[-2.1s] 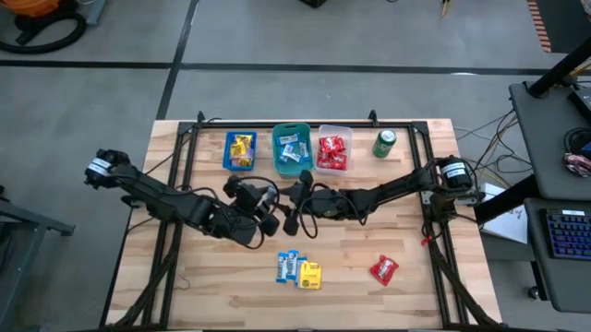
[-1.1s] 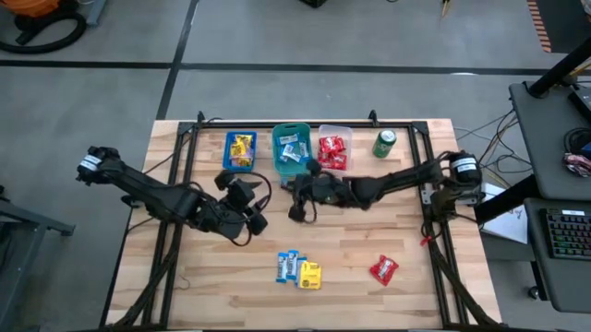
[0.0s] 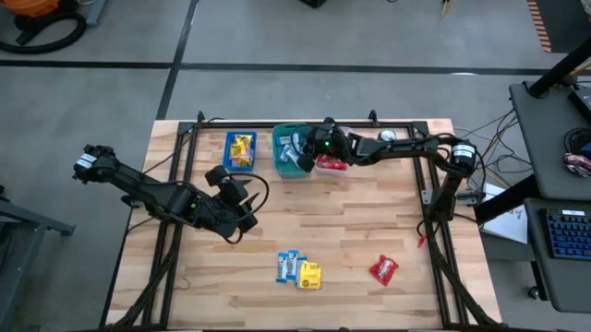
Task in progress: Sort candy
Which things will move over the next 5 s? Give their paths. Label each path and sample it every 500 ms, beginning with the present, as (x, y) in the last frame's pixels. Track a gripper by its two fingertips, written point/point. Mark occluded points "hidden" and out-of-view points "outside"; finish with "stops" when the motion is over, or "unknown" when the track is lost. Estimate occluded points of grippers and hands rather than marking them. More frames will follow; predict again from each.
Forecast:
red candy packet: (384, 269) (384, 269) (384, 269) (384, 269) (384, 269) (384, 269) hidden hidden (337, 184) (332, 160) (329, 143)
robot's left gripper: (251, 181)/(258, 191) (252, 202)/(256, 214) (269, 222)/(269, 234) (274, 228)/(275, 239) (278, 228)/(278, 240) (279, 225)/(279, 237) (281, 225)/(280, 236) (281, 225)/(280, 237) (280, 222)/(280, 234) (273, 209)/(275, 222) (261, 196)/(263, 208)
robot's right gripper: (299, 142)/(303, 136) (307, 173)/(310, 165) (318, 219)/(318, 210) (342, 242)/(345, 234) (379, 260)/(385, 253) (385, 272)/(385, 264) (383, 270)/(382, 263) (376, 262)/(376, 262) (345, 211)/(345, 211) (341, 146)/(341, 146) (335, 139)/(336, 138)

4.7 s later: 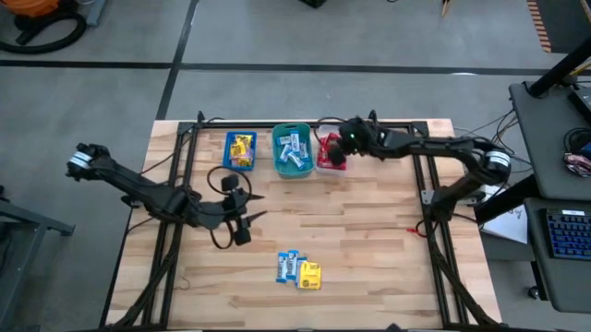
blue and white candy bar: (282, 267) (282, 267) (282, 267) (282, 267) (282, 267) hidden hidden hidden hidden (284, 169) (293, 144)
robot's left gripper: (265, 199)/(268, 211) (260, 197)/(263, 209) (258, 209)/(261, 219) (264, 240)/(269, 248) (274, 252)/(281, 260) (278, 260)/(287, 270) (277, 261)/(284, 267) (274, 261)/(277, 263) (272, 245)/(272, 245) (280, 193)/(280, 193) (294, 151)/(294, 151)
robot's right gripper: (338, 141)/(338, 141) (332, 138)/(335, 136) (323, 157)/(326, 154) (324, 203)/(325, 199) (329, 223)/(329, 218) (334, 224)/(334, 219) (339, 229)/(339, 224) (340, 231)/(340, 226) (340, 231)/(340, 226) (340, 231)/(340, 225) (337, 218)/(337, 213)

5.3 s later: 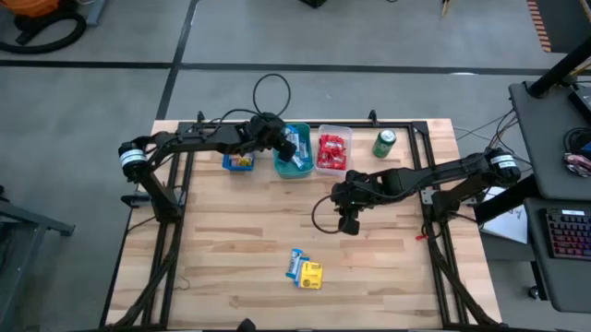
yellow candy packet: (311, 275) (311, 275) (311, 275) (311, 275) (311, 275) hidden hidden (344, 237) (344, 237) (344, 235) (335, 236)
robot's left gripper: (285, 136)/(285, 136) (282, 132)/(286, 135) (286, 153)/(290, 160) (269, 205)/(269, 214) (260, 224)/(258, 233) (256, 235)/(254, 243) (257, 230)/(256, 239) (258, 230)/(256, 239) (258, 229)/(256, 238) (258, 228)/(256, 237) (264, 226)/(262, 235)
robot's right gripper: (335, 210)/(336, 205) (330, 208)/(332, 203) (326, 218)/(328, 214) (321, 251)/(323, 249) (309, 282)/(310, 280) (325, 265)/(326, 263) (331, 252)/(336, 246) (331, 236)/(340, 231) (333, 237)/(340, 233) (334, 236)/(334, 236) (307, 229)/(307, 229)

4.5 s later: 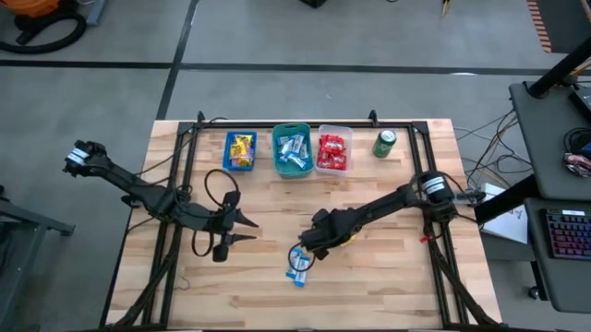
yellow candy packet: (344, 235) (335, 236) (326, 237) (324, 237) (324, 236) (322, 230) (316, 230) (309, 236) (303, 240) (297, 232) (272, 196)
robot's left gripper: (258, 228)/(256, 237) (264, 226)/(262, 235) (268, 227)/(266, 240) (288, 236)/(287, 247) (296, 233)/(295, 241) (297, 228)/(296, 236) (296, 228)/(296, 236) (296, 228)/(295, 238) (296, 230)/(294, 245) (295, 238)/(295, 239) (273, 199)/(273, 199)
robot's right gripper: (334, 236)/(334, 236) (307, 229)/(307, 229) (310, 238)/(310, 238) (331, 243)/(331, 243) (329, 252)/(331, 241) (327, 245)/(330, 229) (326, 234)/(328, 228) (319, 241)/(319, 241) (309, 247)/(309, 247) (306, 243)/(306, 239) (317, 219)/(320, 208)

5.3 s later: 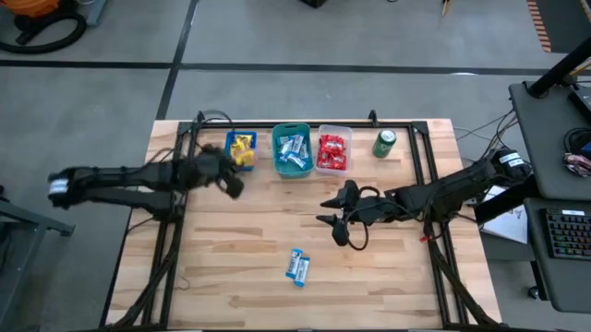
yellow candy packet: (242, 157) (237, 146) (240, 148) stops
blue and white candy bar: (302, 272) (302, 272) (302, 272) (302, 272) (302, 272) (302, 272) (302, 272) (300, 271) (297, 271) (295, 260) (294, 216)
robot's left gripper: (245, 166)/(245, 166) (232, 152)/(232, 152) (235, 151)/(236, 151) (230, 148)/(236, 152) (231, 153)/(236, 157) (247, 179)/(250, 186) (253, 198)/(256, 206) (262, 203)/(265, 212) stops
robot's right gripper: (317, 216)/(320, 205) (316, 219)/(319, 209) (315, 219)/(319, 209) (315, 219)/(319, 209) (312, 223)/(317, 214) (301, 256)/(300, 246) (304, 263)/(302, 256) (304, 270)/(299, 260) (302, 273)/(298, 264) (302, 262)/(302, 261) (296, 207)/(296, 206)

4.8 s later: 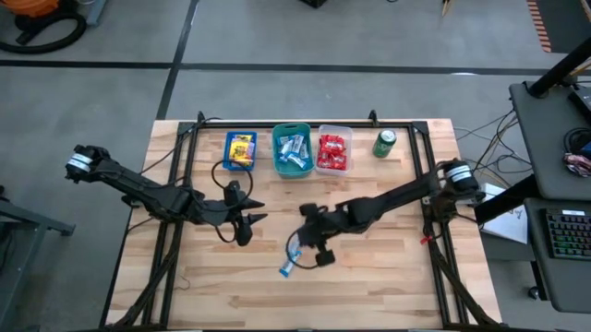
blue and white candy bar: (290, 262) (290, 262) (290, 262) (290, 262) (290, 260) (289, 256) (288, 252) (285, 245) (282, 235) (278, 224) (284, 170)
blue and white candy bar: (295, 243) (292, 175) (292, 149) stops
robot's left gripper: (264, 206)/(267, 215) (264, 206)/(266, 215) (265, 207)/(268, 215) (276, 231)/(277, 240) (283, 252)/(284, 267) (287, 254)/(291, 270) (287, 260)/(287, 264) (280, 242)/(280, 243) (278, 238)/(278, 239) (274, 235)/(274, 236) (256, 203)/(257, 211)
robot's right gripper: (299, 243)/(299, 242) (298, 160)/(298, 159) (294, 144)/(299, 138) (294, 175)/(298, 166) (306, 225)/(309, 214) (310, 239)/(313, 228) (305, 239)/(308, 228) (298, 245)/(299, 232) (285, 242)/(286, 230) (278, 232)/(278, 231) (286, 174)/(286, 173)

